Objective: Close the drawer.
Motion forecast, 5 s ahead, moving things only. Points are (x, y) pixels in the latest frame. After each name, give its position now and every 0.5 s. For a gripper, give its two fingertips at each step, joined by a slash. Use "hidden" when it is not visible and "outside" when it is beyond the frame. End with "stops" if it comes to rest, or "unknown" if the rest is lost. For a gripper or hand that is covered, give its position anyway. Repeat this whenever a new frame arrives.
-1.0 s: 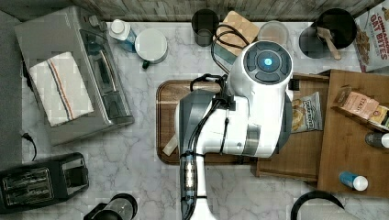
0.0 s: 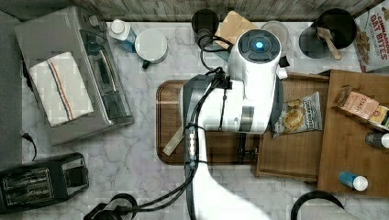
wooden drawer with black handle: (292, 125) (292, 125) (292, 125) (292, 125) (292, 125) (292, 125) (292, 125) (309, 127) (328, 128) (342, 129) (351, 130)
gray bag of potato chips: (295, 115) (295, 115) (295, 115) (295, 115) (295, 115) (296, 115) (296, 115) (313, 117) hidden hidden hidden
gripper: (238, 102)/(233, 99) (239, 85)/(234, 84) (227, 96)/(221, 95) (213, 110)/(208, 109) (210, 112)/(206, 112) (217, 124)/(212, 124) (239, 123)/(234, 123) (259, 121)/(254, 121) (276, 117)/(272, 117) (302, 117)/(297, 117) (301, 117)/(296, 117)

